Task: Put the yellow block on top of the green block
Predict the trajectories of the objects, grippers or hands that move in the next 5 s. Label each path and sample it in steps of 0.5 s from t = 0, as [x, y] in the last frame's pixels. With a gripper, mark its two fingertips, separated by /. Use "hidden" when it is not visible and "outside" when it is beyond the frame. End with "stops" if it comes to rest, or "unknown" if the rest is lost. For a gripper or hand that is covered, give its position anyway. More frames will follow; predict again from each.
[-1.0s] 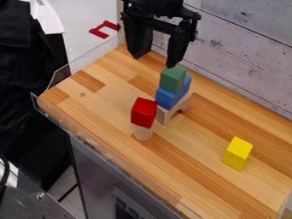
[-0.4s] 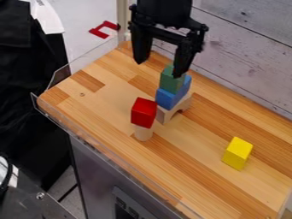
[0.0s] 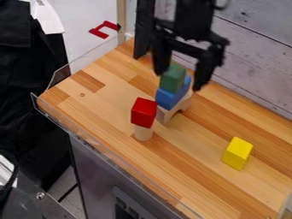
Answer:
yellow block: [237, 154] [237, 154] [237, 154] [237, 154] [237, 154] [237, 154] [235, 152] [221, 131] [200, 97] [179, 63] [170, 46]
black robot gripper: [159, 74]/[197, 90] [196, 95]/[232, 114] [204, 105]/[241, 125] [210, 118]/[247, 139] [213, 127]/[250, 147] [218, 139]/[255, 159] [216, 148]/[249, 165] [202, 132]/[230, 145] [183, 100]/[210, 111] [164, 68]/[190, 76] [155, 52]/[180, 60]

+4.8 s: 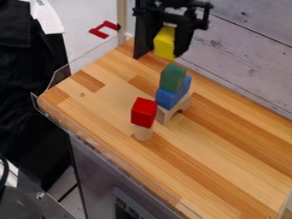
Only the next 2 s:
yellow block: [167, 43] [174, 52] [177, 60] [179, 64] [179, 65]
black robot gripper: [152, 48]/[178, 55] [158, 58]/[184, 66] [161, 64]/[186, 73] [161, 64]/[191, 74] [156, 60]/[195, 70]

